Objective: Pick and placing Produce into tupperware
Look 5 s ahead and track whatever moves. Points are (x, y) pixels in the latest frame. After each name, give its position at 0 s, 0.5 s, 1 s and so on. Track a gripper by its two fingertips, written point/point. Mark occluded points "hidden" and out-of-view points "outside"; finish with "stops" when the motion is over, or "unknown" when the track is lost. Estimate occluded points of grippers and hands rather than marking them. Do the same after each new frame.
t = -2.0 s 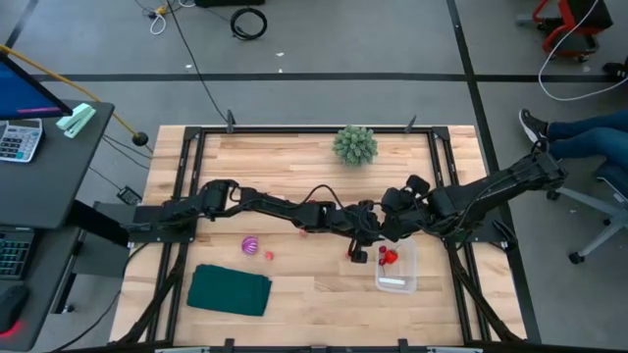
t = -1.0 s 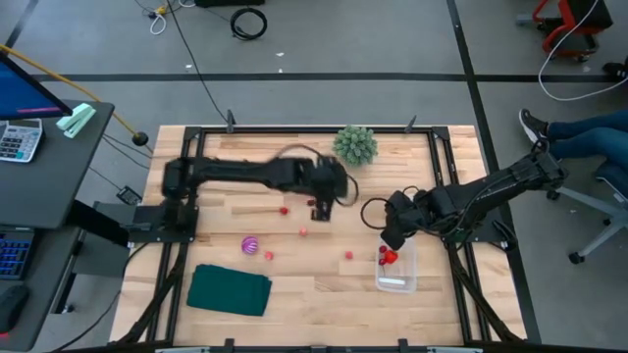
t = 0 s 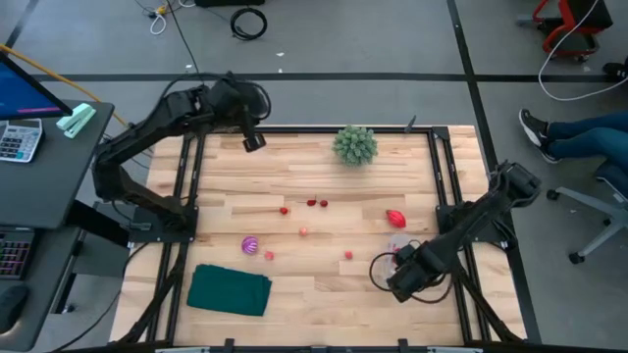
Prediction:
clear plastic container: (401, 261) (401, 251) (398, 250) (383, 236) (370, 234) stops
red strawberry: hidden hidden (397, 265) (383, 249) hidden hidden hidden (371, 245) stops
dark red cherry: hidden hidden hidden (378, 252) (361, 247) hidden hidden (361, 247) stops
robot's left gripper: (262, 111)/(263, 112) (261, 109)/(262, 110) (262, 110)/(262, 110) (262, 108)/(263, 109) (265, 127)/(266, 130) (283, 179)/(283, 187) (290, 192)/(291, 202) (294, 197)/(296, 206) (296, 197)/(298, 207) (299, 199)/(301, 207) (300, 202)/(301, 203)
robot's right gripper: (420, 284)/(420, 284) (411, 280)/(411, 280) (414, 276)/(414, 276) (399, 261)/(399, 261) (369, 255)/(369, 254) (355, 234)/(356, 231) (348, 209)/(349, 207) (337, 197)/(339, 192) (337, 185)/(343, 177) stops

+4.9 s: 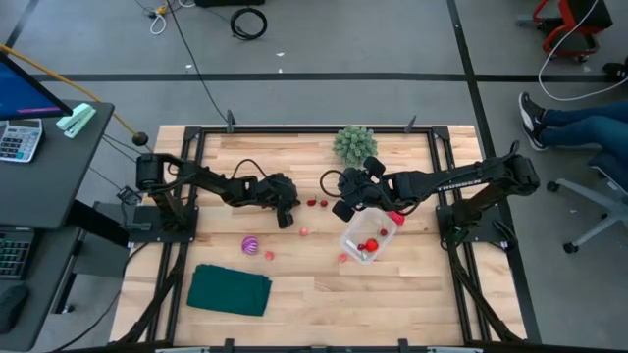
clear plastic container: (369, 235) (369, 235) (369, 235) (368, 233) (366, 232) (365, 232) (364, 231) (361, 224) stops
red strawberry: (371, 245) (371, 245) (371, 245) (367, 239) (366, 238) (365, 238) (365, 237) (363, 232) stops
dark red cherry: (361, 247) (361, 247) (361, 247) (357, 243) (354, 240) stops
dark red cherry: (384, 232) (384, 232) (384, 232) hidden hidden hidden hidden hidden hidden hidden (369, 211)
dark red cherry: (311, 202) (334, 218) (358, 229) hidden (366, 217) (366, 217) (364, 216) (356, 211) stops
robot's left gripper: (300, 202)/(300, 203) (319, 211)/(319, 212) (351, 234)/(351, 234) (355, 222)/(355, 224) (351, 219)/(351, 228) (324, 195)/(323, 204) (312, 166)/(313, 174) stops
robot's right gripper: (339, 185)/(344, 178) (344, 183)/(349, 177) (377, 181)/(384, 176) (378, 189)/(386, 184) (400, 215)/(410, 203) (402, 225)/(414, 212) (396, 225)/(407, 213) (392, 220)/(404, 209) (386, 219)/(397, 208) (387, 219)/(397, 209) (396, 220)/(407, 211)

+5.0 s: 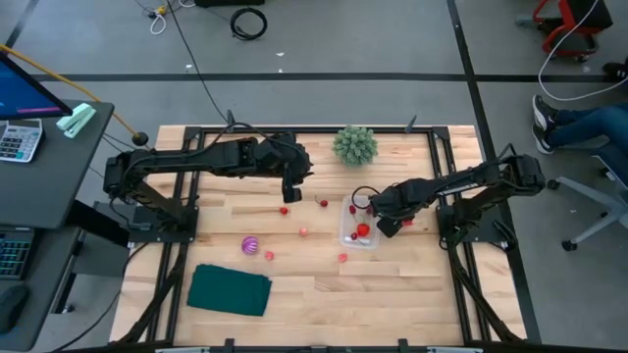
pink-red dragon fruit: (404, 219) (374, 202) (356, 216) stops
robot's left gripper: (312, 164)/(313, 172) (300, 142)/(302, 150) (290, 135)/(293, 143) (287, 139)/(289, 147) (297, 172)/(298, 179) (324, 197)/(324, 204) (324, 198)/(325, 204) (335, 193)/(335, 199) (334, 193)/(335, 202) (323, 191)/(325, 206) (321, 193)/(324, 207)
robot's right gripper: (396, 220)/(407, 211) (366, 209)/(375, 199) (350, 221)/(357, 209) (349, 221)/(355, 206) (342, 199)/(348, 180) stops

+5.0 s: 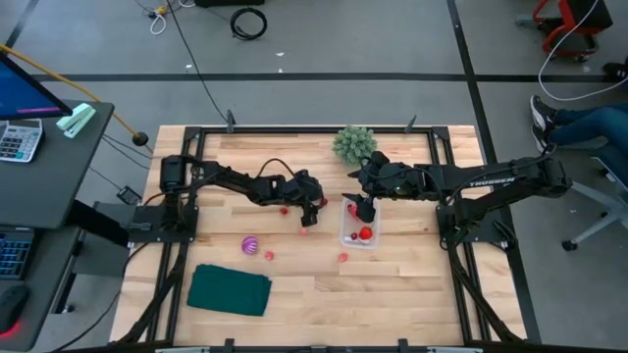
dark red cherry: (324, 202) hidden hidden hidden hidden (346, 223) stops
robot's left gripper: (321, 193)/(324, 207) (324, 195)/(327, 208) (326, 203)/(327, 208) (350, 206)/(351, 212) (353, 215)/(354, 222) (355, 212)/(356, 224) (356, 207)/(357, 219) (306, 204)/(310, 214) (256, 225)/(262, 239) (245, 235)/(254, 255) (246, 230)/(252, 250)
robot's right gripper: (342, 194)/(348, 176) (342, 194)/(348, 176) (342, 194)/(348, 176) (346, 194)/(352, 175) (348, 194)/(355, 176) (349, 194)/(355, 176) (351, 203)/(356, 185) (354, 221)/(357, 202) (362, 239)/(362, 218) (366, 245)/(365, 225) (366, 245)/(364, 225)

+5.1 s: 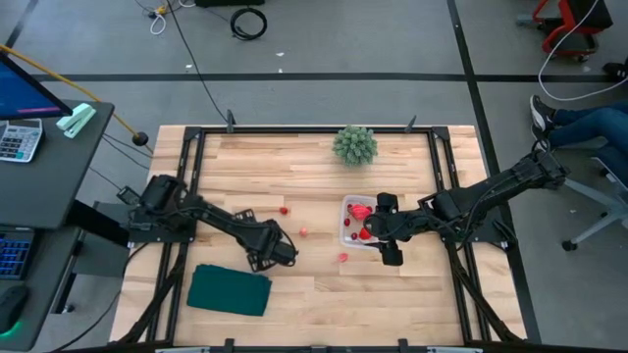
purple striped onion: hidden hidden hidden hidden (350, 210) (353, 219) stops
robot's left gripper: (247, 228)/(253, 248) (245, 230)/(253, 248) (244, 237)/(254, 250) (285, 237)/(293, 248) (348, 208)/(353, 220) (362, 217)/(366, 228) (353, 201)/(357, 214) (334, 182)/(337, 193) (330, 184)/(333, 195) stops
robot's right gripper: (366, 245)/(365, 225) (366, 245)/(365, 225) (365, 245)/(365, 225) (365, 245)/(365, 224) (395, 253)/(398, 235) (395, 255)/(396, 235) (384, 255)/(385, 235) (362, 277)/(358, 257) (346, 271)/(343, 252) (343, 271)/(340, 255) (346, 269)/(345, 256)

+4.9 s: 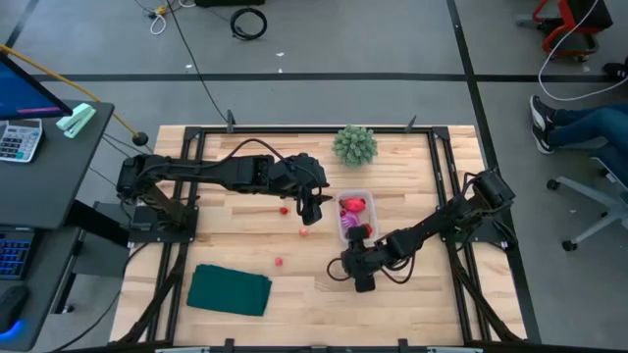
small peach-coloured fruit: (303, 231) (303, 231) (303, 231) (303, 231) hidden hidden hidden hidden (351, 216) (357, 217) (360, 219)
robot's left gripper: (328, 185)/(331, 196) (328, 185)/(331, 196) (313, 190)/(317, 201) (300, 202)/(305, 212) (304, 233)/(308, 243) (303, 227)/(308, 236) (302, 228)/(307, 237) (316, 232)/(318, 235) (351, 214)/(353, 218) (352, 212)/(356, 219) (344, 214)/(348, 226)
robot's right gripper: (346, 268)/(344, 254) (344, 265)/(343, 258) (359, 229)/(360, 223) (364, 225)/(368, 212) (357, 227)/(361, 213) (356, 227)/(359, 212) (356, 227)/(359, 212) (367, 236)/(371, 221) (377, 246)/(378, 231) stops

